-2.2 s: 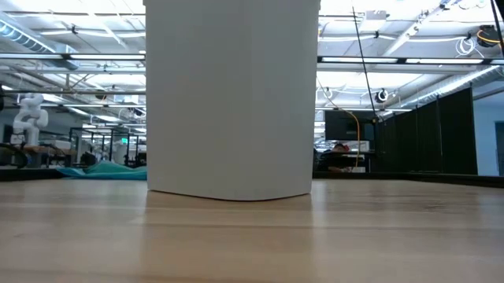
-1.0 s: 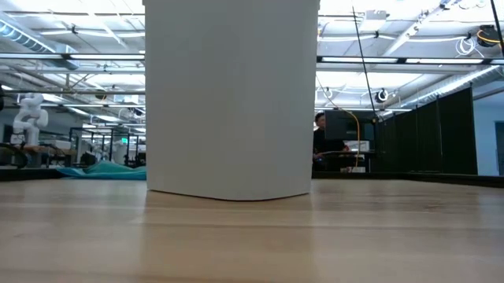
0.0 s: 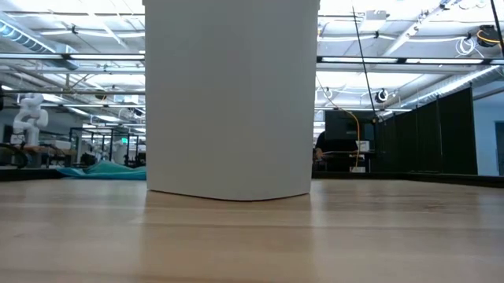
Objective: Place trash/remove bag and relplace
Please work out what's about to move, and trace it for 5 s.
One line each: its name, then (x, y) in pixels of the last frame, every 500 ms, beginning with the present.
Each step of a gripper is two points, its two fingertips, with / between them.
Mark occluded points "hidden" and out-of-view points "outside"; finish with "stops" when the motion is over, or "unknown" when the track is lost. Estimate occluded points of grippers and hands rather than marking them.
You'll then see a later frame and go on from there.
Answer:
filled blue trash bag: hidden hidden hidden hidden hidden hidden hidden hidden (338, 20) (369, 88) (358, 114)
robot's right gripper: outside outside outside outside outside outside outside outside outside (323, 23)/(323, 23) (349, 49)/(349, 49)

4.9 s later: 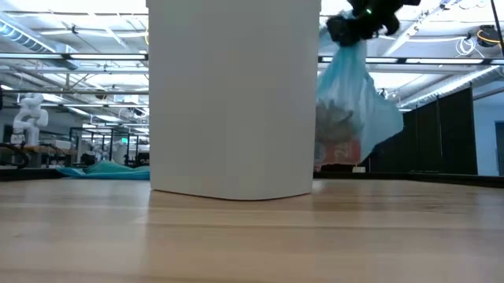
filled blue trash bag: (348, 112) (397, 126) (359, 132) (365, 140) (371, 144) (372, 153) (364, 159) (364, 152) (364, 145) (364, 147) (362, 154)
robot's right gripper: (341, 45)/(341, 45) (357, 61)/(357, 61) (334, 66)/(334, 66) (357, 87)/(357, 87) (359, 101)/(359, 101) (381, 133)/(381, 133) (372, 156)/(373, 156) (357, 122)/(371, 126) (352, 96)/(368, 102) (354, 112)/(355, 113) (338, 144)/(338, 144)

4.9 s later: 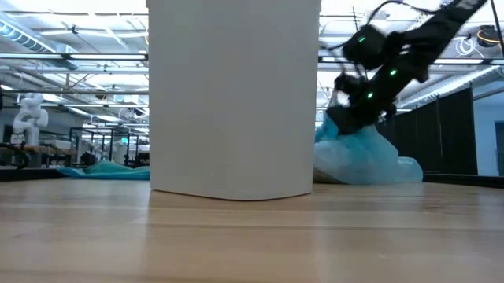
robot's left gripper: outside outside outside outside outside outside (185, 1)/(185, 1) (165, 19)/(165, 19) (148, 63)/(148, 63) (148, 119)/(148, 119) (150, 158)/(150, 158)
robot's right gripper: (339, 134)/(339, 134) (341, 154)/(343, 153) (341, 130)/(351, 121) (354, 109)/(363, 102) (324, 106)/(324, 106) (333, 155)/(333, 155) (359, 172)/(359, 172) (341, 127)/(341, 127) (339, 85)/(340, 85) (328, 28)/(328, 28) outside/(327, 3)

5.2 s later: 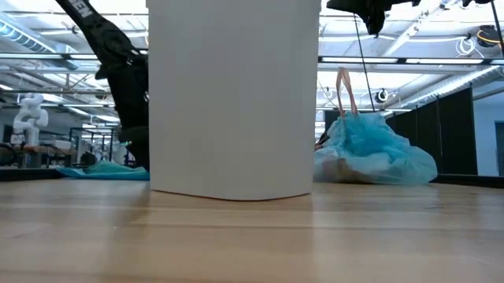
empty teal trash bag: (122, 171) (122, 171) (138, 146) (144, 94) (161, 43) hidden hidden hidden hidden hidden (146, 8)
robot's left gripper: (152, 169)/(151, 170) (160, 177)/(160, 177) (175, 112)/(175, 112) (173, 15)/(173, 15) outside outside outside outside outside outside outside
robot's right gripper: outside/(327, 5) outside/(327, 6) outside/(327, 7) outside/(327, 6) outside outside outside outside outside outside outside

